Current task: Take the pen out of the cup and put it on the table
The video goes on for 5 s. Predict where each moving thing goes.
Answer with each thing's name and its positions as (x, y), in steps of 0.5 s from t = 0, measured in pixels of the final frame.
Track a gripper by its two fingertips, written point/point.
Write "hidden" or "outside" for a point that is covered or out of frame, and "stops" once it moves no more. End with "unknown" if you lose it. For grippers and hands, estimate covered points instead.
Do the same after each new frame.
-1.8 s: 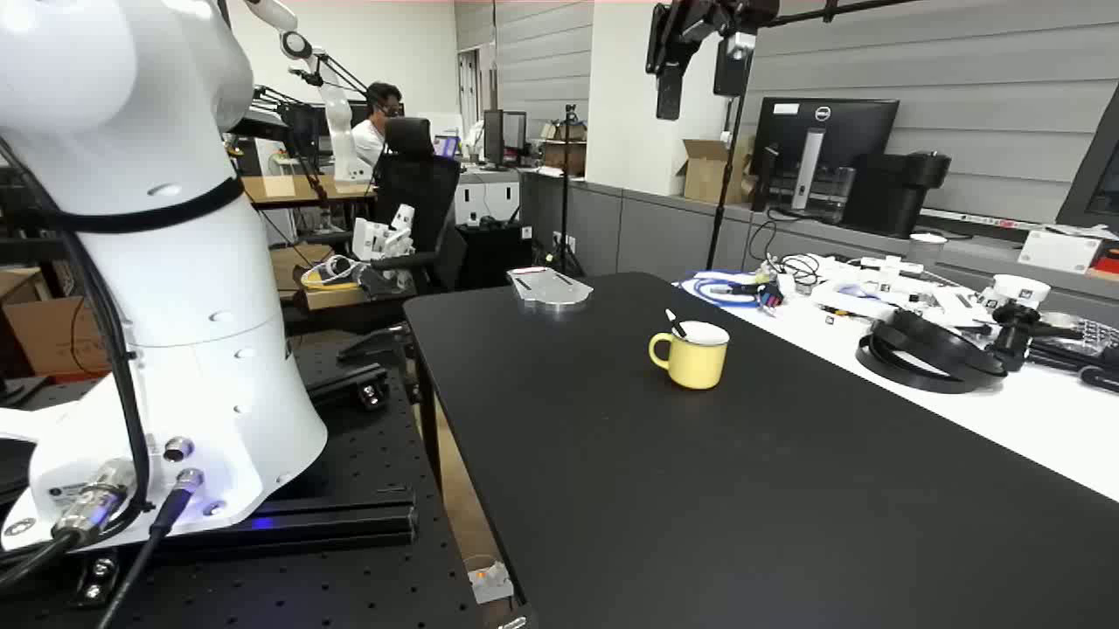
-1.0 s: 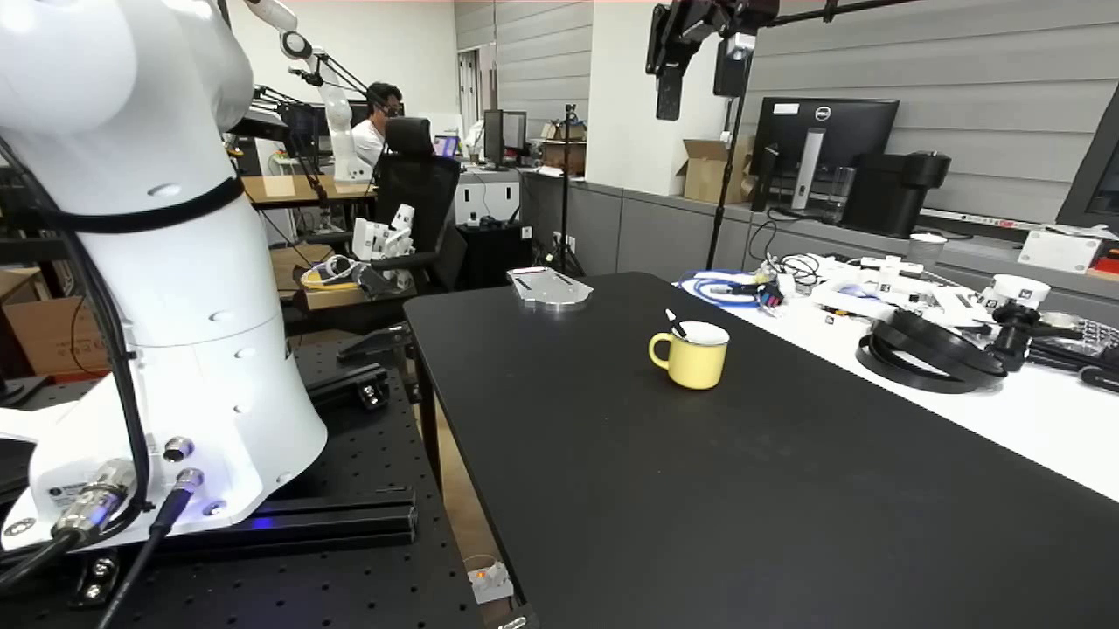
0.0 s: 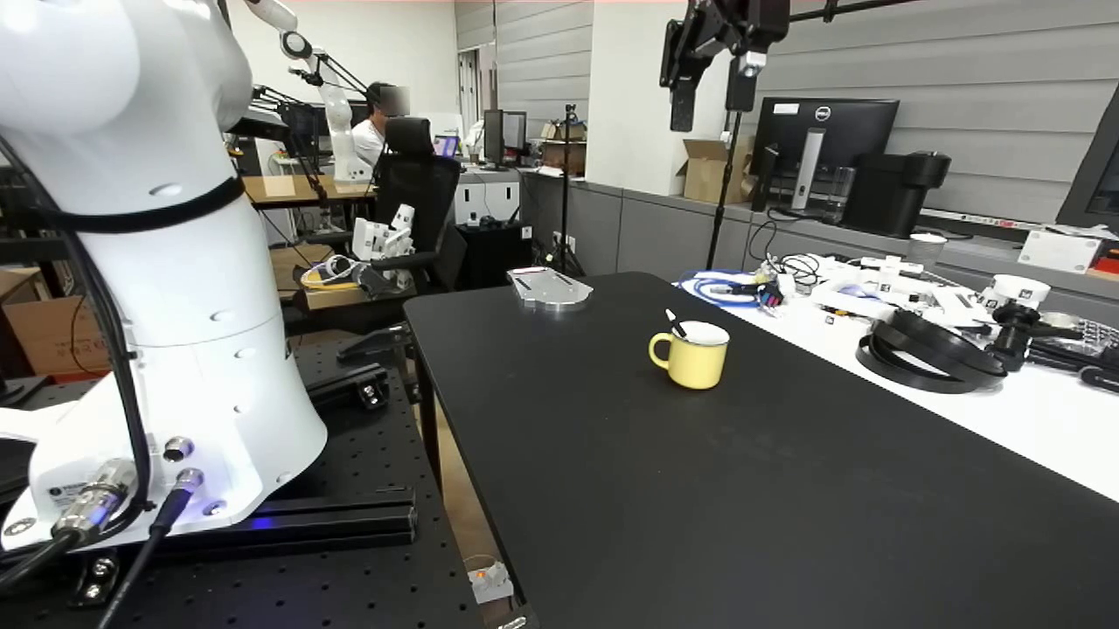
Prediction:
gripper: (742, 111)/(687, 130) (765, 167)/(719, 174) (735, 207)/(716, 203) (705, 236)/(706, 231) (693, 262)/(708, 255) (694, 282)/(713, 275) (687, 296)/(707, 289) (677, 304)/(696, 298) (672, 309)/(691, 303) (661, 318)/(680, 314) (658, 323)/(671, 320)

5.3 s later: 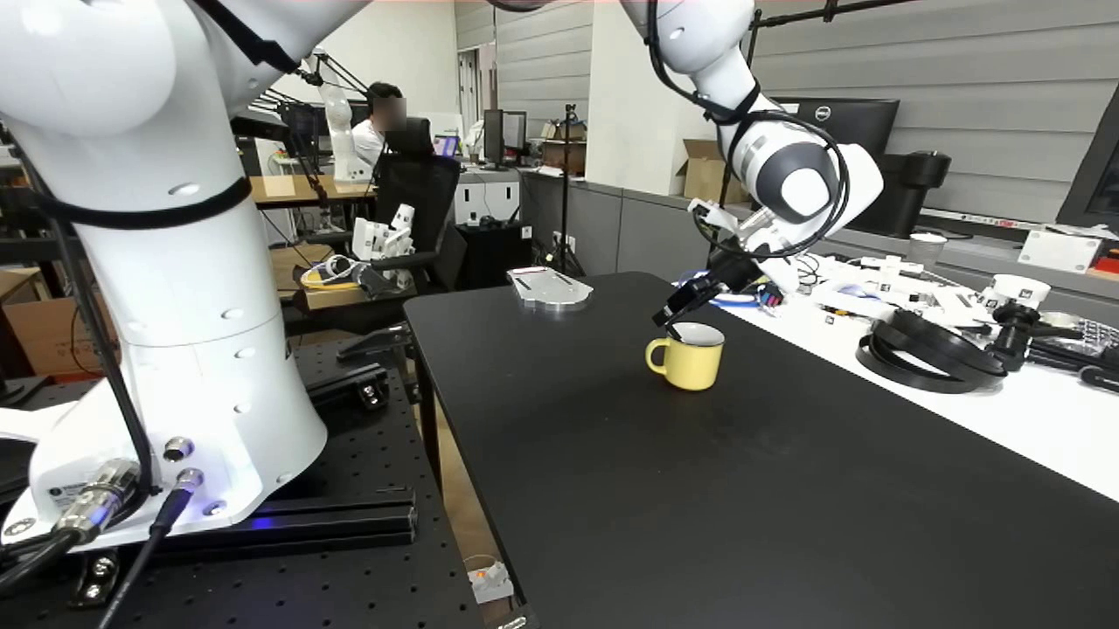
black and white pen: (685, 348) (690, 339) (698, 307) (704, 260) (701, 255) (699, 282) (689, 318) (676, 352) (663, 384) (662, 393) (649, 416)
gripper: (657, 324)/(665, 322) (661, 321)/(664, 320) (675, 282)/(677, 281) (680, 235)/(682, 234) (674, 229)/(675, 229) (661, 265)/(661, 264) (648, 305)/(649, 302) (636, 344)/(636, 341) (626, 378)/(626, 375) (625, 386)/(625, 382) (621, 388)/(622, 377)

